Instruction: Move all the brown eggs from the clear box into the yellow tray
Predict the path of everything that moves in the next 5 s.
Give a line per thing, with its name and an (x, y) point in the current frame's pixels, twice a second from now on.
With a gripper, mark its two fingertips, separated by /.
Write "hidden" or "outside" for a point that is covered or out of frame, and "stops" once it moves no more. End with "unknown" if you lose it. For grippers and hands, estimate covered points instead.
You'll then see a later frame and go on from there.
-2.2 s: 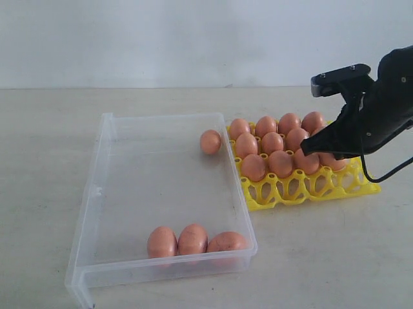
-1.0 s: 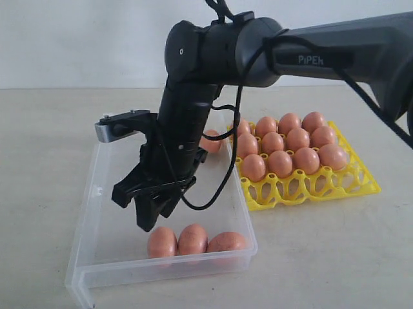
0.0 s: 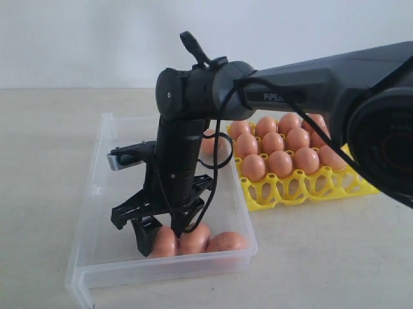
brown egg: (163, 243) (159, 191) (207, 117) (280, 139) (266, 180) (261, 178) (259, 184) (261, 189) stops
robot's right gripper: (143, 254)/(176, 236) (133, 222)/(157, 207) (192, 96)/(222, 90) (256, 138)/(270, 130) (245, 173)/(262, 157) (246, 183)/(264, 168) (242, 177)/(259, 163) (242, 172)/(264, 159) (170, 59)/(170, 59) (217, 110)/(217, 110) (186, 197)/(212, 185)

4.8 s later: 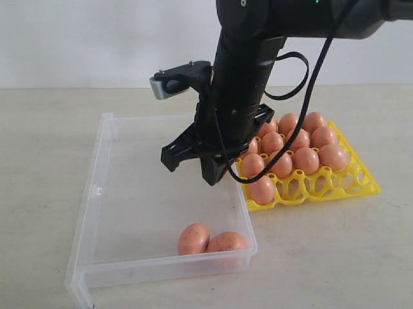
brown egg: (194, 239) (194, 239) (192, 240) (190, 240) (186, 230) (179, 177) (240, 111) (306, 126) (308, 161) (296, 176) (299, 169)
brown egg: hidden hidden hidden hidden hidden hidden (181, 137) (184, 133) (189, 134) (192, 136) (192, 136)
brown egg: (227, 245) (227, 245) (227, 245) (227, 245) (219, 237) (206, 225) (191, 209) (182, 201) (183, 201) (193, 211) (208, 224)
clear plastic box: (163, 201) (163, 201) (163, 201) (163, 201) (155, 198) (150, 196) stops
robot's right gripper: (208, 178)/(210, 177) (174, 210)/(212, 201) (165, 235)/(203, 230) (163, 240)/(201, 234) (176, 255)/(206, 248) (152, 190)/(178, 183) (268, 108)/(299, 109) (285, 144)/(299, 138) (295, 172)/(313, 159) (281, 183)/(297, 169) (284, 173)/(302, 161)

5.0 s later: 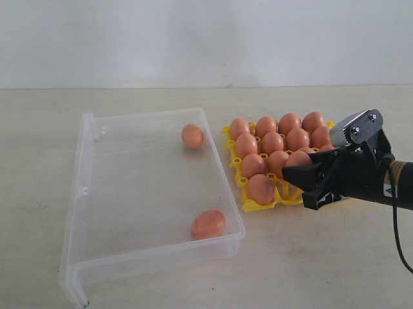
brown egg: (299, 169) (298, 169) (293, 172) (290, 175) (290, 179) (290, 183) stops
brown egg: (208, 225) (217, 232) stops
robot's right gripper: (284, 173)/(302, 160) (284, 173)/(302, 160) (279, 178)/(295, 163) (276, 180)/(294, 166) (273, 183)/(297, 163) (180, 96)/(180, 96) (180, 121)/(186, 115) (170, 133)/(189, 114) (162, 119)/(182, 102) (178, 142)/(198, 126) (177, 144)/(197, 129)

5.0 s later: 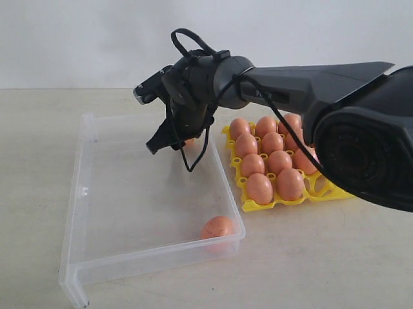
brown egg: (187, 135) hidden hidden (175, 117) (182, 130) (154, 191) (140, 213) (136, 219) (143, 212) (132, 224) (132, 215)
brown egg: (217, 232) (221, 222) stops
robot's right gripper: (177, 144)/(197, 129) (174, 142)/(193, 129) (155, 136)/(176, 125) (159, 136)/(181, 125) (181, 135)/(200, 130) (189, 183)/(191, 182) (188, 157)/(188, 157) (143, 103)/(143, 103) (172, 154)/(172, 154) (142, 175)/(164, 151) (128, 224)/(155, 203)

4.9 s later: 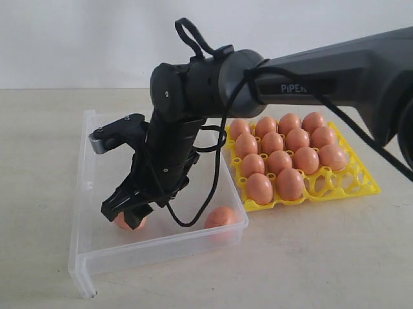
brown egg: (130, 216) (143, 209) (157, 198) (285, 120) (339, 136) (325, 171) (320, 179) (320, 182) stops
robot's right gripper: (131, 224)/(158, 203) (122, 213)/(147, 192) (125, 208)/(146, 191) (160, 117)/(189, 109) (319, 111)/(338, 110) (302, 159)/(320, 152) (299, 156)/(316, 149) (292, 142)/(309, 137) (183, 62)/(183, 62) (254, 122)/(254, 122) (196, 195)/(196, 195)

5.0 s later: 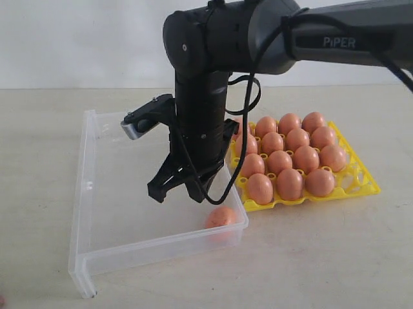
brown egg: (221, 222) (216, 221) (199, 213) (156, 191) (139, 185) (151, 189) (155, 187) (152, 130) (356, 110) (368, 155) (363, 165)
robot's right gripper: (196, 197)/(196, 196) (209, 196)/(209, 196) (225, 224)/(225, 224) (202, 188)/(208, 180) (143, 171)/(178, 164) (128, 167)/(164, 166) (139, 188)/(166, 188) (115, 120)/(145, 120) (342, 97)/(369, 114) (352, 134)/(368, 143) (347, 155)/(365, 156)

